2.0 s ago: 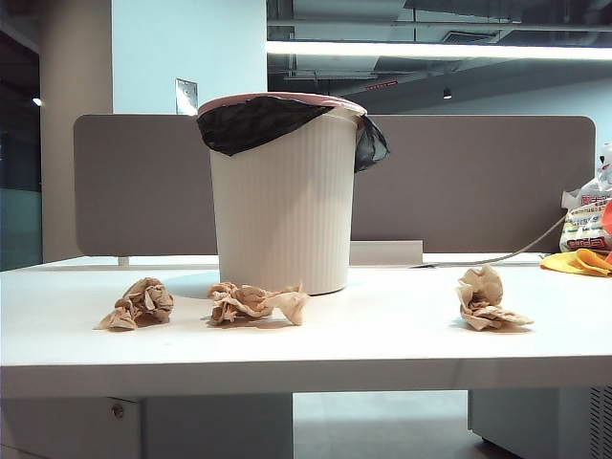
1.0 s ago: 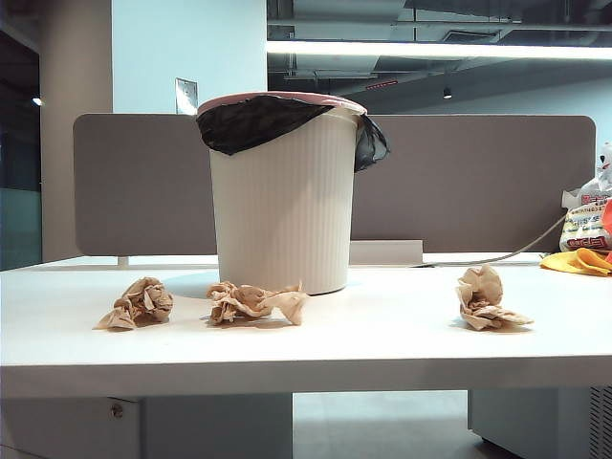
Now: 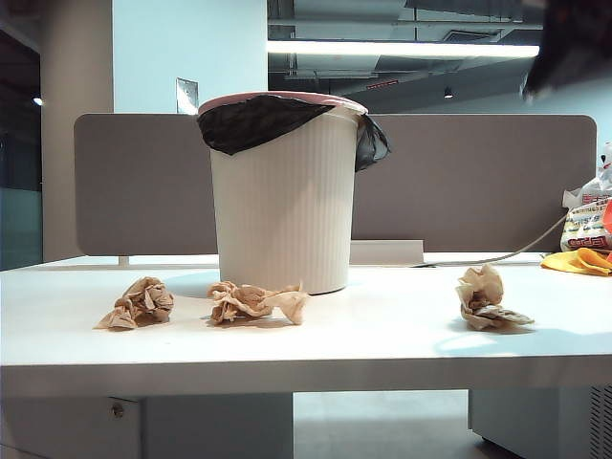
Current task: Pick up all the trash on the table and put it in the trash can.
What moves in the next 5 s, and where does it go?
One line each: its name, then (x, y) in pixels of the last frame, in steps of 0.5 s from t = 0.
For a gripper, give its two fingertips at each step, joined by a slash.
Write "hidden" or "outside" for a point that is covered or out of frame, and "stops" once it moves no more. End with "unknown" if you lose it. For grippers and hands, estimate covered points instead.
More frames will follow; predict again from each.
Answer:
crumpled brown paper ball: (490, 300) (490, 300) (490, 300) (475, 301) (449, 187) hidden (283, 60) hidden hidden hidden hidden
robot's left gripper: outside outside (214, 16)/(214, 16) (203, 39)/(203, 39) (203, 35)/(203, 35) outside outside outside outside outside (106, 81)/(106, 81)
robot's right gripper: (521, 87)/(525, 88) (480, 199)/(540, 205) (465, 275)/(538, 280) (453, 311)/(523, 314) (468, 245)/(472, 245) outside (289, 72)/(292, 73) (268, 63)/(314, 81) outside (311, 19)/(315, 22) (240, 261)/(291, 252)

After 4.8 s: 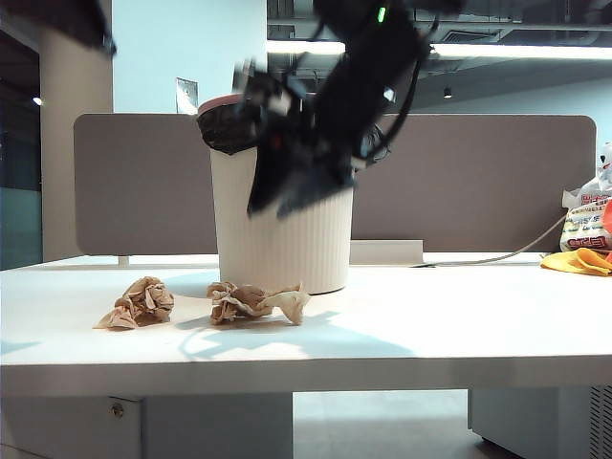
elongated crumpled brown paper: (257, 303) (257, 303) (260, 174) (262, 129) (265, 100) (263, 88) (262, 87) (261, 86) (261, 86) (261, 86) hidden
crumpled brown paper ball: (138, 305) (138, 305) (138, 305) (138, 305) (138, 305) (138, 305) (138, 305) (138, 305) (138, 305) (140, 305) (148, 292)
robot's left gripper: (108, 52)/(108, 52) (109, 78)/(109, 78) (112, 67)/(112, 67) outside outside outside outside outside outside outside outside
robot's right gripper: (248, 210)/(277, 214) (240, 314)/(291, 295) (264, 205)/(268, 204) outside (286, 66)/(292, 67) (282, 25)/(304, 31) outside outside (138, 195)/(145, 197) (102, 284)/(176, 280) (147, 301)/(165, 298)

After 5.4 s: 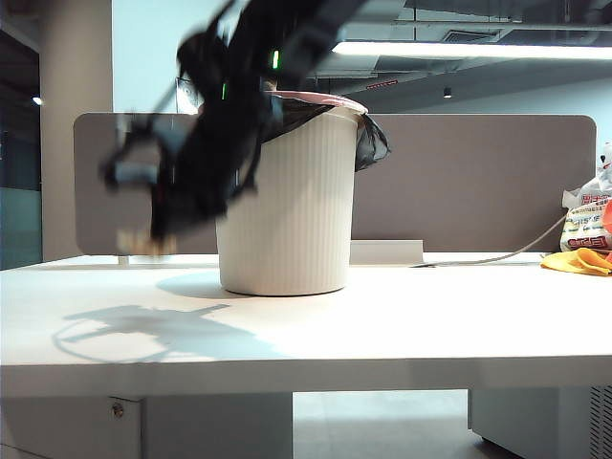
crumpled brown paper ball: (149, 239) hidden hidden (300, 73) (303, 92) stops
robot's left gripper: outside outside outside outside outside outside outside (36, 145)/(36, 145) (28, 171)/(28, 171) (23, 200)/(23, 200) (19, 225)/(19, 225)
robot's right gripper: (153, 238)/(158, 238) outside outside/(306, 1) (278, 41)/(322, 49) (314, 10)/(316, 11) outside outside outside (583, 92)/(587, 95) (595, 193)/(599, 194) (610, 226)/outside

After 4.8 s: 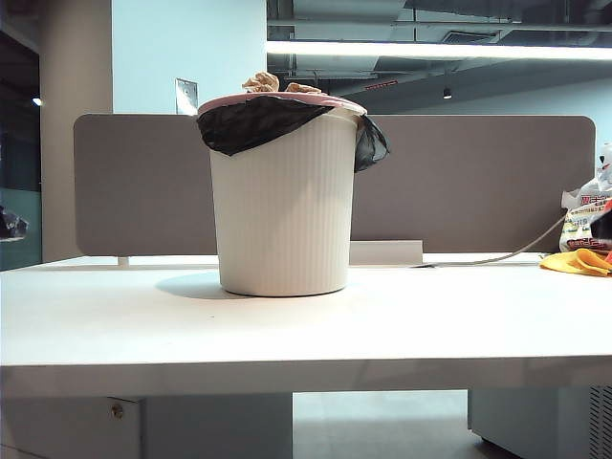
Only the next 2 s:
robot's left gripper: (19, 225)/(19, 225) (13, 247)/(13, 247) (9, 224)/(9, 224) outside outside
robot's right gripper: (599, 218)/(604, 219) outside outside outside outside

